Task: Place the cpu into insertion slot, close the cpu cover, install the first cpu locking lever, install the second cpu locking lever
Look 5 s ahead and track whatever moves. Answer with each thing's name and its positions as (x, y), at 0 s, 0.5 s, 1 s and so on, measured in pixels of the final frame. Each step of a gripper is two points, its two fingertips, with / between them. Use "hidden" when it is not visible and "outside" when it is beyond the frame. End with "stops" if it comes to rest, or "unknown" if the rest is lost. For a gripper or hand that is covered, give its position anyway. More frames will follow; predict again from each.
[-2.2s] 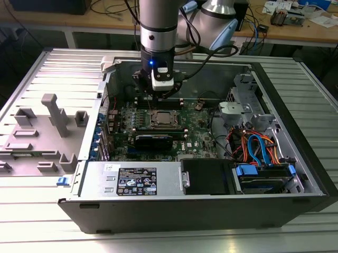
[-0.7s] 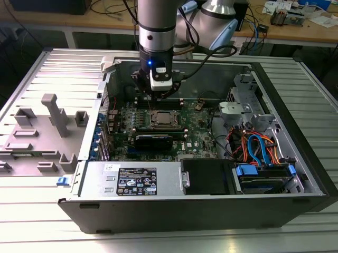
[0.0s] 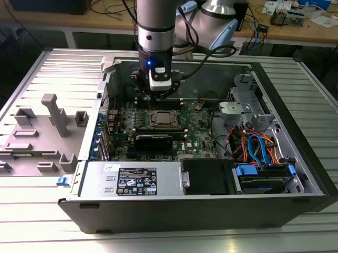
gripper: (154, 105)/(153, 105) (153, 105)/(153, 105) (152, 105)/(152, 105) (150, 105)/(150, 105) (144, 104)/(144, 104) (144, 105)/(143, 105) (142, 105)/(142, 105) stops

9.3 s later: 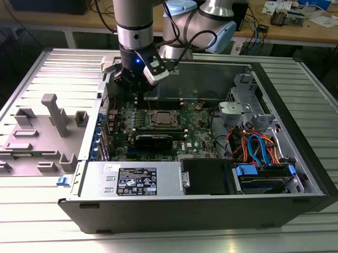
metal cpu locking lever: (148, 102) (149, 102) (149, 102) (153, 103) (156, 103) (159, 104) stops
gripper: (140, 100)/(140, 100) (141, 98)/(140, 98) (145, 98)/(145, 98) (153, 98)/(153, 98) (154, 98)/(154, 98) (154, 98)/(154, 98) (154, 98)/(154, 98) (157, 99)/(156, 99) (158, 100)/(158, 100) stops

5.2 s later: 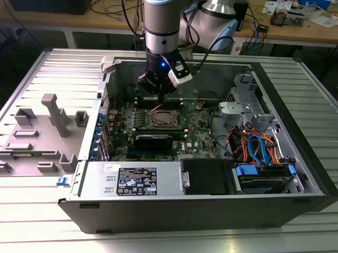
gripper: (160, 102)/(160, 102) (160, 102)/(160, 102) (160, 102)/(160, 102) (160, 102)/(160, 102) (162, 102)/(162, 102) (164, 103)/(163, 103) (165, 104)/(165, 104) (166, 105)/(166, 105) stops

